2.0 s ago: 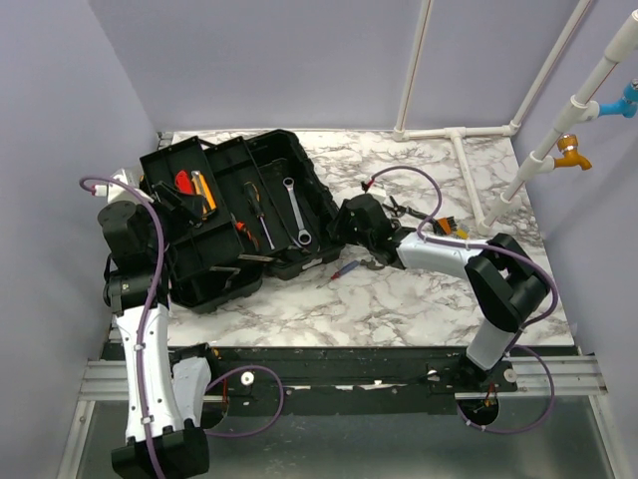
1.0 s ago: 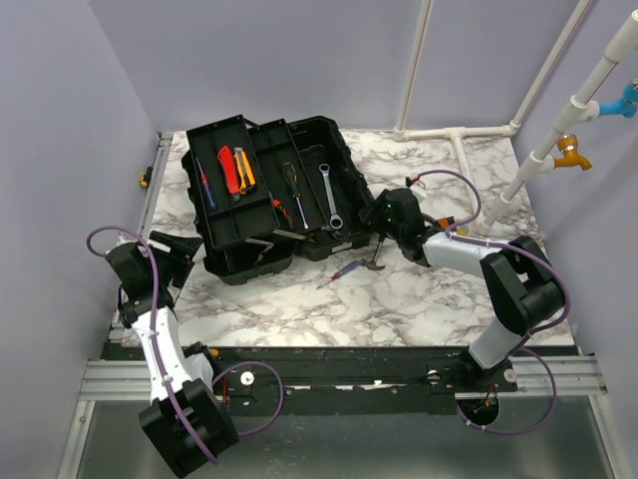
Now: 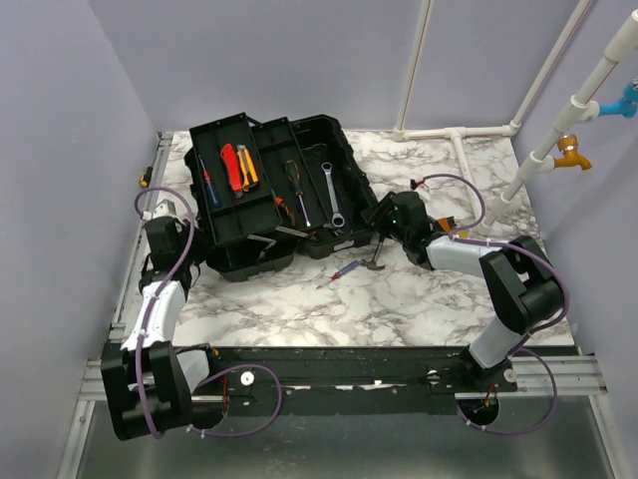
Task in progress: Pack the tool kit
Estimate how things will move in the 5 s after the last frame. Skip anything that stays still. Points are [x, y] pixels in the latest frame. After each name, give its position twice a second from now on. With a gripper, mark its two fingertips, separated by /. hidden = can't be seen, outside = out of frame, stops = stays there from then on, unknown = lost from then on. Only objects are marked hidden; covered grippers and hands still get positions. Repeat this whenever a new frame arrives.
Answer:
black plastic toolbox: [278, 196] [277, 191] [276, 187] [275, 183] [274, 186] stops
robot's left gripper: [211, 239]/[213, 237] [205, 228]/[209, 226] [200, 215]/[204, 214] [197, 203]/[201, 203] [201, 214]/[204, 213] [203, 225]/[206, 223] [197, 211]/[199, 209] [213, 169]/[213, 169] [159, 196]/[174, 174] [187, 225]/[188, 202] [202, 213]/[200, 202]

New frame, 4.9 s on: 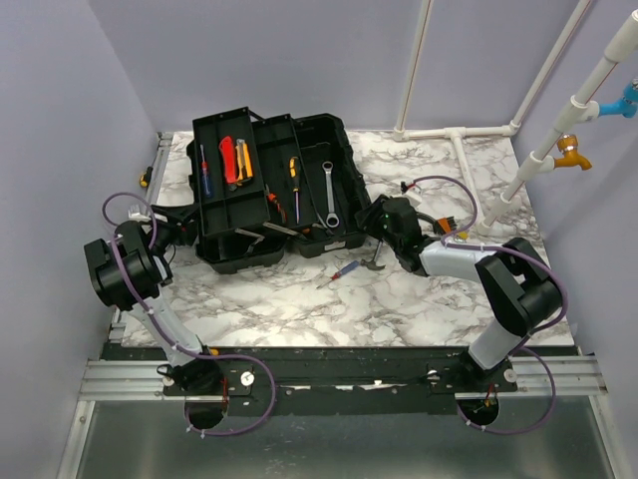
black plastic toolbox: [276, 191] [275, 188] [279, 181] [284, 173] [298, 164] [321, 167] [327, 172] [326, 174] [328, 179] [314, 180] [305, 180]
robot's left gripper: [201, 216]/[198, 202] [198, 207]/[197, 195] [196, 193]/[202, 182] [206, 175]/[217, 165] [238, 135]/[254, 130] [320, 137]/[333, 138] [326, 159]/[343, 158] [288, 175]/[316, 176] [269, 195]/[301, 193] [257, 201]/[285, 196] [239, 178]/[268, 171]
robot's right gripper: [357, 215]/[367, 220] [357, 215]/[367, 220] [358, 215]/[368, 220] [363, 213]/[372, 218] [363, 212]/[373, 217] [361, 211]/[371, 216] [363, 226]/[375, 230] [368, 211]/[389, 218] [373, 192]/[396, 199] [333, 187]/[355, 192] [321, 191]/[344, 194]

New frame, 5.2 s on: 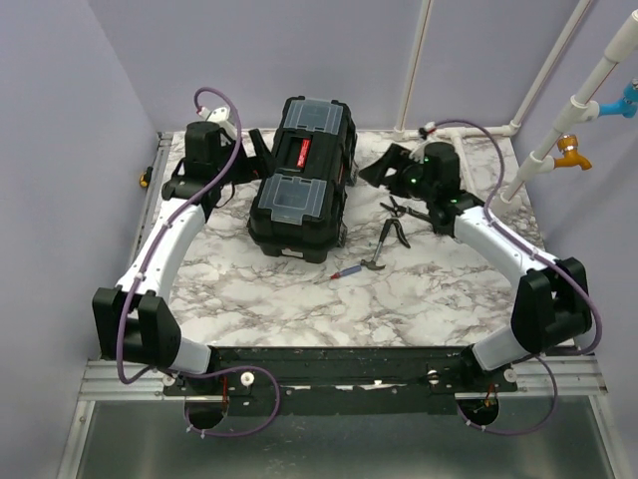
black plastic toolbox: [303, 181] [303, 181] [303, 181] [303, 181] [310, 187] [307, 191] [307, 191] [302, 192] [281, 201] [281, 208] [281, 210]
robot's left gripper: [246, 166]/[276, 161] [255, 182]/[285, 176] [252, 191]/[281, 185] [254, 190]/[283, 184] [259, 200]/[295, 199] [286, 203]/[323, 215] [272, 182]/[310, 191] [257, 174]/[290, 172] [237, 188]/[268, 181] [232, 207]/[263, 200] [243, 180]/[282, 178]
robot's right gripper: [360, 174]/[380, 181] [370, 220]/[370, 220] [345, 207]/[345, 207] [347, 222]/[347, 222] [351, 226]/[351, 226] [350, 230]/[350, 230] [351, 225]/[351, 225] [343, 211]/[343, 211] [314, 241]/[314, 241] [352, 206]/[352, 206] [356, 174]/[356, 174]

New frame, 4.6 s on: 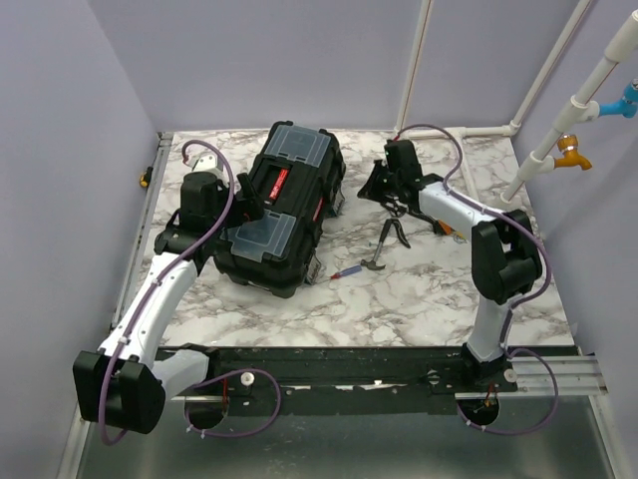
robot's left gripper: [231, 208]/[263, 200] [256, 173]/[295, 175] [315, 174]/[350, 193] [335, 178]/[363, 198] [342, 197]/[366, 218] [343, 205]/[363, 224] [345, 205]/[357, 220] [350, 207]/[350, 208] [341, 196]/[342, 197] [340, 194]/[341, 194] [339, 190]/[340, 191]
robot's right gripper: [360, 195]/[360, 196] [355, 173]/[355, 173] [337, 195]/[337, 195] [348, 202]/[348, 202] [350, 199]/[350, 200] [350, 200]/[350, 200] [350, 200]/[350, 200] [351, 195]/[351, 195] [364, 196]/[365, 197] [360, 196]/[367, 211] [346, 192]/[349, 205]

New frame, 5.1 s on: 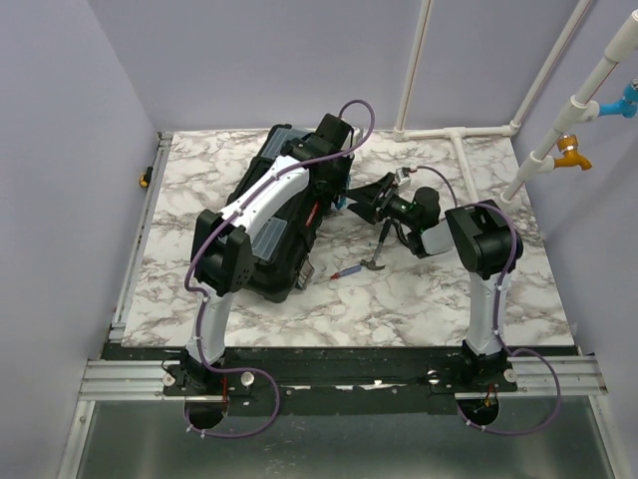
robot's left gripper: [340, 191]/[341, 191] [340, 186]/[341, 186] [329, 167]/[353, 175] [258, 158]/[295, 160] [224, 199]/[258, 191] [229, 198]/[260, 190] [229, 198]/[260, 190] stops
robot's right gripper: [347, 192]/[349, 206] [351, 191]/[352, 205] [343, 189]/[345, 204] [334, 178]/[343, 193] [331, 173]/[345, 188] [337, 176]/[354, 192] [341, 186]/[357, 202] [329, 167]/[343, 182] [330, 173]/[346, 190] [331, 178]/[347, 193] [334, 185]/[339, 190]

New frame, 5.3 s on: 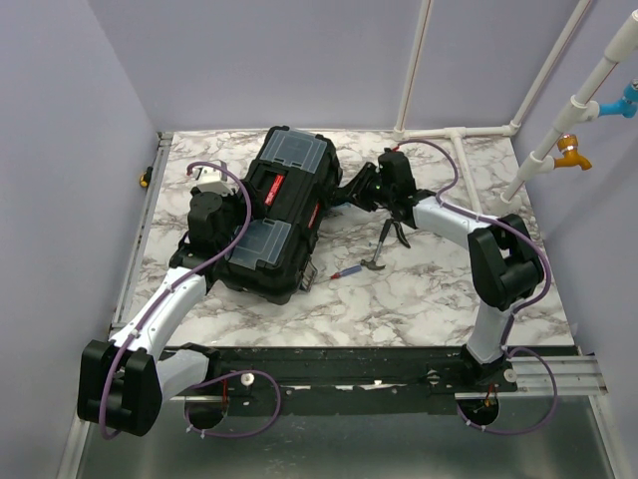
black plastic toolbox: [276, 215] [276, 215] [276, 215] [277, 215] [277, 215] [277, 215] [277, 215] [276, 215] [280, 211] [282, 206] [282, 202]
robot's left gripper: [234, 197]/[264, 193] [234, 197]/[264, 194] [235, 197]/[265, 194] [235, 198]/[266, 194] [235, 198]/[266, 194] [236, 196]/[267, 193] [238, 194]/[269, 190] [242, 189]/[272, 186] [254, 180]/[283, 180] [258, 174]/[286, 175] [260, 169]/[288, 170]
robot's right gripper: [339, 194]/[346, 199] [349, 199]/[352, 200] [355, 192]/[358, 193] [326, 156]/[341, 165] [334, 167]/[346, 176] [365, 181]/[365, 181] [352, 193]/[352, 193] [347, 202]/[347, 202] [343, 206]/[343, 206] [338, 204]/[338, 204] [331, 196]/[331, 196]

